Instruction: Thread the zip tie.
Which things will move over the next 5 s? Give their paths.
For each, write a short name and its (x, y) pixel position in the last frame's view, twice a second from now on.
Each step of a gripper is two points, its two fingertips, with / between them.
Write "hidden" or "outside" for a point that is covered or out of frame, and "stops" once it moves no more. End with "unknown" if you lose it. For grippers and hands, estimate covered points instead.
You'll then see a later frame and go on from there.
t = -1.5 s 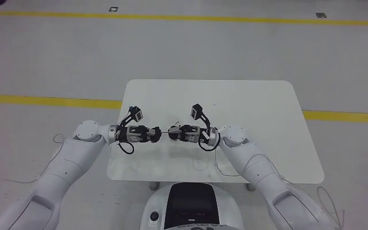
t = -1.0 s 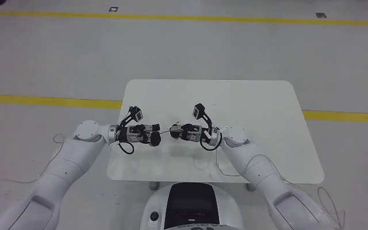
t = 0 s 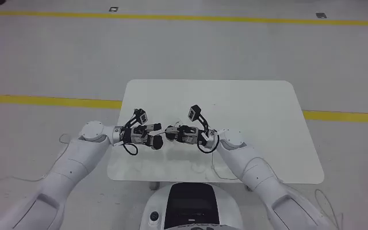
robot's left gripper: (162, 143)/(159, 125) (163, 143)/(161, 125) (163, 143)/(161, 125) (165, 143)/(163, 126) (166, 142)/(164, 127) (167, 134)/(167, 134) (167, 137)/(167, 132) (167, 136)/(167, 134) (167, 135)/(167, 135) stops
robot's right gripper: (165, 130)/(165, 130) (168, 128)/(168, 128) (167, 127)/(167, 128) (167, 126)/(167, 127) (168, 127)/(168, 128) (168, 130)/(168, 130) (168, 131)/(168, 131) (167, 133)/(167, 133) (167, 132)/(167, 134) (174, 122)/(173, 140) (176, 120)/(175, 138)

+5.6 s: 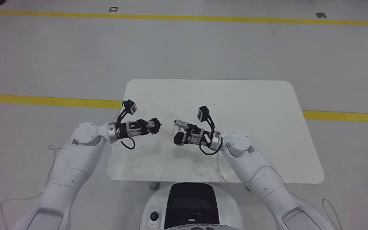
black zip tie: (154, 125) (153, 127) (152, 123) (151, 118) (150, 120) (147, 118) (141, 120) (135, 122) stops
robot's left gripper: (160, 124)/(160, 124) (158, 126)/(158, 126) (158, 119)/(158, 119) (157, 116)/(157, 116) (156, 117)/(155, 117) (156, 118)/(156, 117) (139, 116)/(139, 116) (141, 120)/(141, 119) stops
robot's right gripper: (176, 120)/(175, 138) (176, 120)/(175, 138) (176, 120)/(175, 138) (176, 120)/(175, 138) (176, 120)/(175, 138) (176, 120)/(175, 138) (176, 120)/(175, 138) (176, 120)/(175, 138) (176, 120)/(175, 138) (169, 119)/(186, 133) (167, 121)/(187, 131)

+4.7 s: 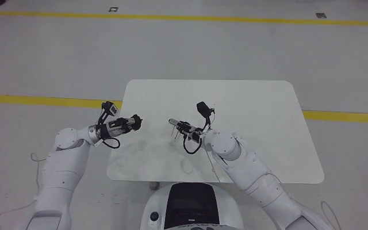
robot's right gripper: (169, 119)/(186, 133) (164, 120)/(187, 127) (161, 119)/(186, 125) (161, 119)/(186, 125) (160, 121)/(187, 122) (160, 123)/(188, 123) (160, 126)/(188, 124) (160, 125)/(188, 124) (160, 126)/(188, 124) (156, 127)/(184, 123) (167, 127)/(179, 126)

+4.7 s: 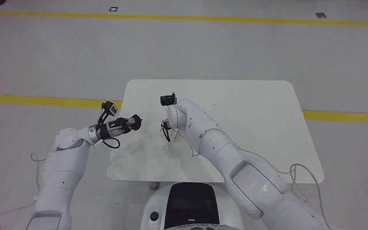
robot's right gripper: (160, 127)/(183, 124) (169, 128)/(179, 127) (172, 130)/(177, 129) (176, 130)/(182, 130) (177, 130)/(185, 130) (174, 131)/(183, 130) (175, 133)/(184, 131) stops

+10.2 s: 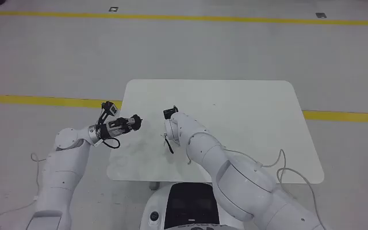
robot's right gripper: (179, 136)/(179, 136) (177, 136)/(181, 135) (176, 137)/(181, 135) (178, 137)/(180, 137) (179, 135)/(180, 135) (179, 132)/(179, 132) (179, 129)/(179, 129) (178, 127)/(178, 127) (176, 123)/(177, 123) (175, 121)/(176, 121) (177, 116)/(177, 116)

